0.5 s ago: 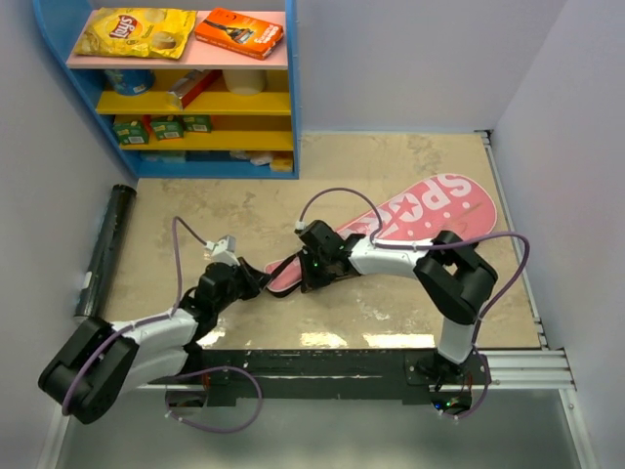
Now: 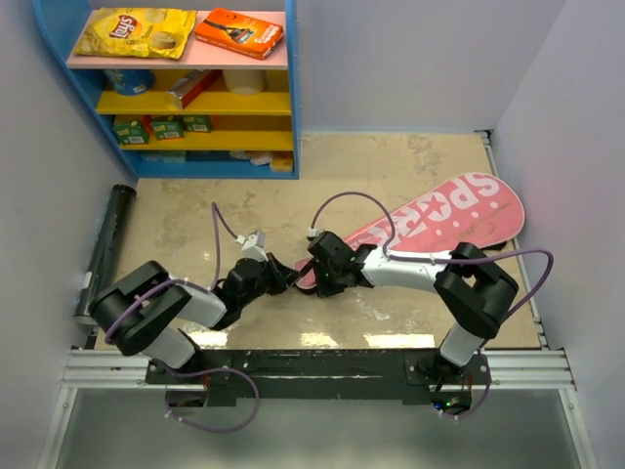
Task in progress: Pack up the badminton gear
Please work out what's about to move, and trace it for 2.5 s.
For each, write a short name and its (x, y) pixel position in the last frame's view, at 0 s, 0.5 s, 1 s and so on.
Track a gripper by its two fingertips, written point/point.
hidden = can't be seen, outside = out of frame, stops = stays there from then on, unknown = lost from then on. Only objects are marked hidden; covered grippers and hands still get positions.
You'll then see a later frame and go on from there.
robot's left gripper: (301, 276)/(301, 276) (310, 279)/(310, 279) (309, 280)/(309, 280) (309, 289)/(321, 289) (295, 272)/(324, 277) (263, 232)/(299, 236)
robot's right gripper: (319, 294)/(319, 294) (303, 305)/(303, 305) (303, 301)/(303, 301) (313, 302)/(345, 294) (330, 258)/(366, 253) (345, 224)/(384, 221)

